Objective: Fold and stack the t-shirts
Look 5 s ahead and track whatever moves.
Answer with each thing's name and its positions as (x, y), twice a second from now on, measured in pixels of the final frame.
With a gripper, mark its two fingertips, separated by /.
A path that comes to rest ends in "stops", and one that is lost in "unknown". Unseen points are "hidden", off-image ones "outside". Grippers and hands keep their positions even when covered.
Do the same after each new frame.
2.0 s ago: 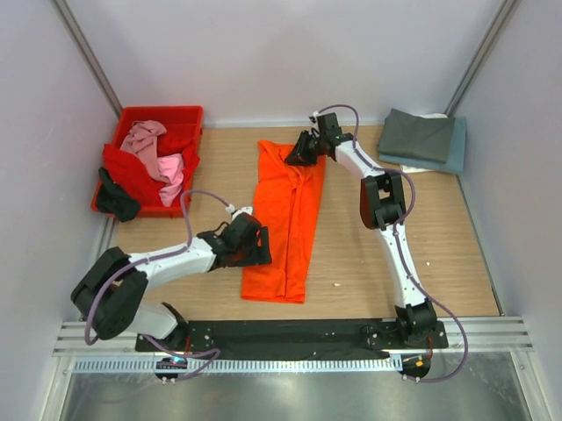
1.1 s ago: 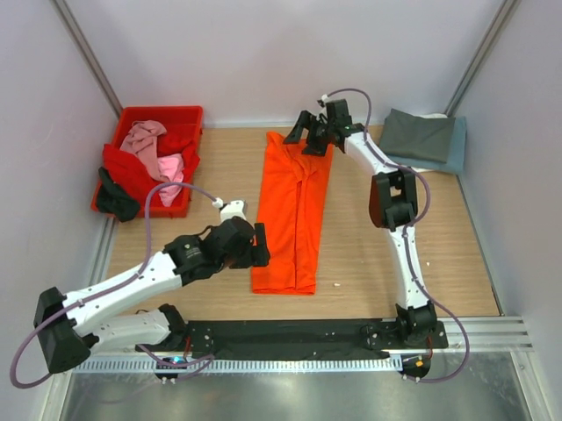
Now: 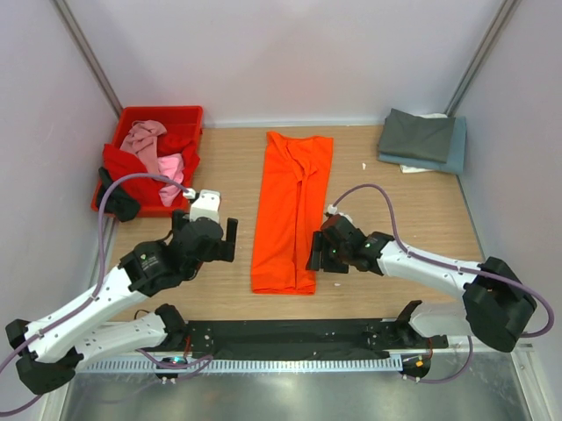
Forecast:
robot's left gripper: (196, 233)/(231, 239) (193, 232)/(228, 238) (192, 232)/(227, 238) (191, 232)/(226, 238) (189, 233)/(225, 237) (212, 253)/(245, 256) (225, 279)/(254, 280) (228, 281)/(255, 279) (241, 278)/(261, 276) (251, 285)/(251, 285) (258, 280)/(258, 280)
robot's right gripper: (307, 267)/(324, 269) (302, 279)/(318, 279) (292, 279)/(308, 278) (287, 286)/(301, 284) (255, 292)/(266, 286) (312, 268)/(327, 268) (305, 289)/(317, 292) (295, 284)/(311, 288) (299, 285)/(300, 285) (317, 287)/(317, 287) (319, 283)/(320, 283)

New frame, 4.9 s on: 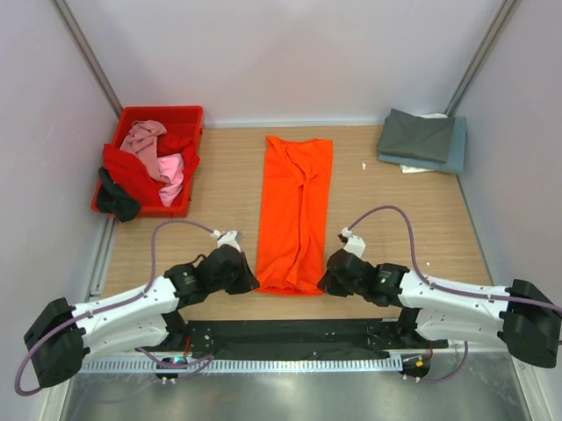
orange t-shirt: (294, 216) (296, 199) (295, 189) (296, 189) (295, 185) (295, 180) (295, 180) (296, 178) (299, 174) stops
robot's left gripper: (257, 282)/(258, 282) (262, 244)/(263, 244) (263, 208)/(264, 208) (270, 194)/(270, 194) (267, 192)/(271, 191) (247, 163)/(264, 159) (275, 212)/(287, 210) (276, 228)/(288, 226) (266, 211)/(282, 210) (249, 224)/(265, 220) (259, 224)/(272, 219)
robot's right gripper: (320, 285)/(320, 285) (322, 250)/(323, 250) (322, 216)/(322, 216) (322, 209)/(322, 209) (315, 199)/(326, 201) (322, 160)/(341, 166) (297, 205)/(304, 207) (303, 179)/(309, 183) (312, 167)/(331, 174) (320, 217)/(338, 223) (319, 220)/(333, 226)

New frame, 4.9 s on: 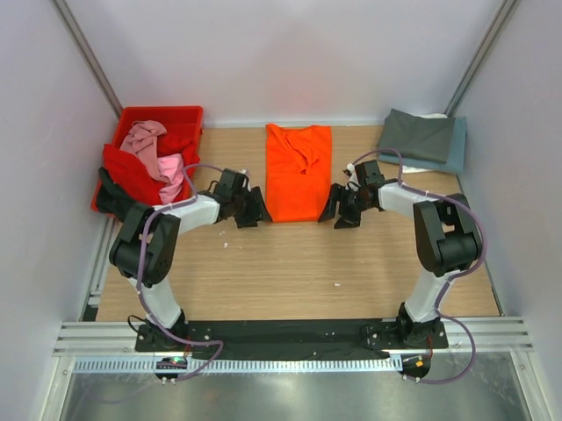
orange t-shirt: (299, 174) (299, 174) (303, 185) (293, 219) (290, 223) (294, 213) (297, 204) stops
robot's left gripper: (258, 224)/(271, 219) (266, 219)/(273, 216) (272, 226)/(272, 226) (261, 252)/(262, 252) (257, 246)/(258, 246) (249, 193)/(268, 183) (241, 178)/(263, 169) (258, 188)/(271, 185) (270, 192)/(270, 192) stops
robot's right gripper: (319, 221)/(334, 227) (317, 217)/(325, 221) (327, 232)/(328, 232) (330, 257)/(332, 257) (324, 241)/(326, 241) (307, 174)/(325, 183) (313, 167)/(336, 177) (319, 194)/(342, 202) (330, 179)/(349, 191) (312, 164)/(325, 173) (310, 176)/(311, 177)

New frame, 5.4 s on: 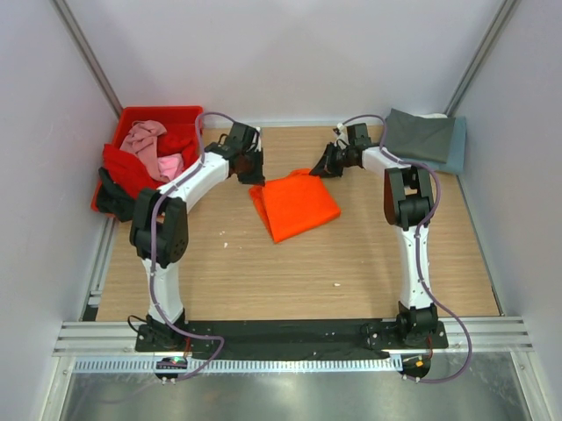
orange t-shirt: (295, 203) (289, 203) (282, 201) (279, 195) (275, 187) (275, 187) stops
robot's left gripper: (264, 183)/(264, 183) (255, 180)/(255, 180) (244, 180)/(244, 180) (263, 166)/(263, 166) (266, 151)/(266, 151) (270, 160)/(272, 160) stops
robot's right gripper: (310, 176)/(310, 177) (309, 177)/(310, 177) (309, 177)/(309, 177) (308, 177)/(309, 177) (308, 177)/(309, 178) (313, 173)/(328, 179) (305, 173)/(316, 178) (297, 171)/(308, 176) (301, 176)/(312, 180) (303, 172)/(303, 172) (310, 172)/(310, 172)

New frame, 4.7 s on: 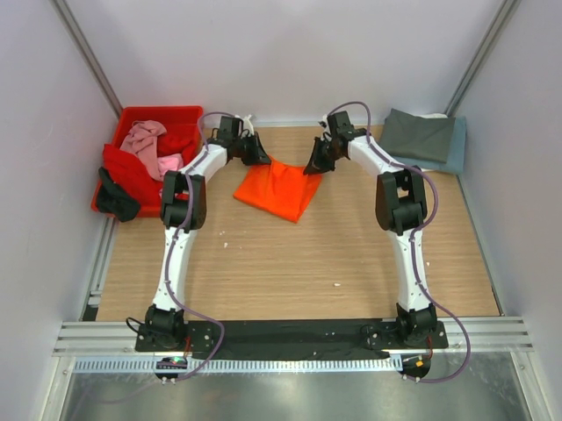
orange t-shirt: (278, 189) (281, 189) (283, 188) (285, 186) (282, 186) (282, 188) (284, 195) (284, 195) (272, 199) (308, 169) (357, 143)
robot's left gripper: (272, 163)/(272, 163) (272, 163)/(272, 163) (273, 163)/(273, 163) (266, 163)/(282, 156) (242, 138)/(264, 132) (222, 193)/(248, 190) (203, 229)/(231, 226) (202, 236)/(229, 233) (201, 235)/(228, 232) (194, 235)/(221, 232) (193, 235)/(220, 231)
robot's right gripper: (304, 174)/(305, 174) (313, 171)/(313, 171) (324, 177)/(324, 177) (320, 162)/(340, 169) (318, 177)/(333, 189) (305, 180)/(308, 182) (309, 183)/(328, 193) (307, 176)/(325, 186) (300, 189)/(306, 193) (323, 157)/(323, 157) (363, 122)/(364, 122)

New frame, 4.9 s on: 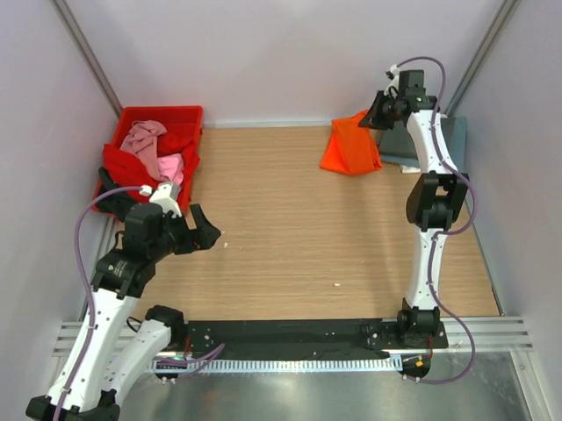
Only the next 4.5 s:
orange t-shirt: (351, 146) (384, 133) (403, 123) (410, 123) (417, 125) stops
robot's right gripper: (360, 125)/(361, 126) (401, 112)/(402, 112) (421, 102)/(421, 103) (437, 107)/(437, 107) (449, 114)/(450, 114) (451, 108)/(451, 109) (447, 106)/(456, 109) (463, 95)/(492, 106) (410, 75)/(446, 85) (294, 229)/(323, 223)

